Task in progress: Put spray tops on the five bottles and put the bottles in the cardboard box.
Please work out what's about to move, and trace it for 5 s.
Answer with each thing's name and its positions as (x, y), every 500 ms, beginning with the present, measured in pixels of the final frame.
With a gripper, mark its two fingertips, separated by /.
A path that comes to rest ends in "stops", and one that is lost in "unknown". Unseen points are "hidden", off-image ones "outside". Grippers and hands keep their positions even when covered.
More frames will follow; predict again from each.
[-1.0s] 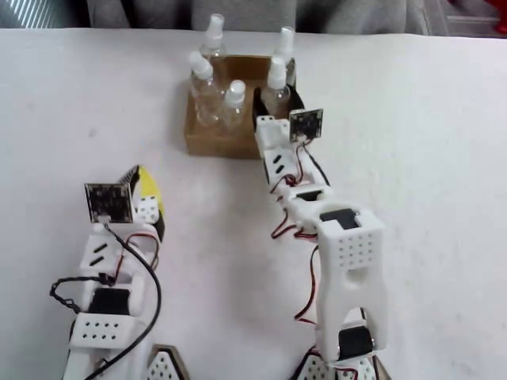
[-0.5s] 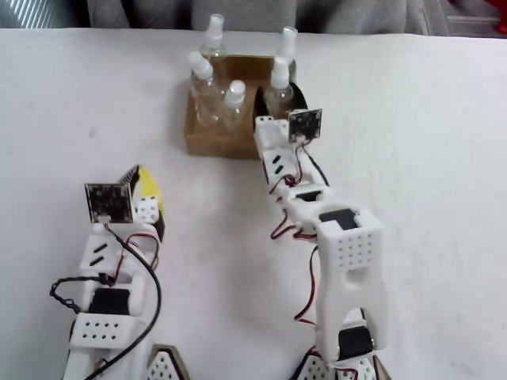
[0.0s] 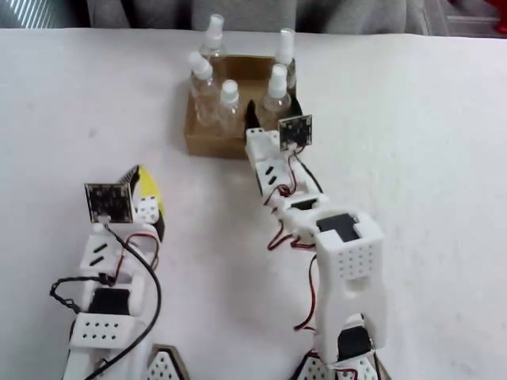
left gripper: (137, 165)/(141, 166) (137, 165)/(141, 166) (138, 168)/(142, 169) (140, 175)/(145, 176) (143, 182)/(147, 183) (146, 201)/(151, 202) (147, 222)/(151, 222) (147, 222)/(151, 222) (145, 224)/(150, 224) (144, 242)/(149, 243) (144, 246)/(149, 247)
right gripper: (252, 100)/(292, 95) (257, 91)/(299, 88) (278, 94)/(316, 93) (323, 116)/(351, 116) (368, 139)/(385, 140) (364, 182)/(370, 186) (348, 230)/(353, 230) (347, 264)/(352, 264) stops

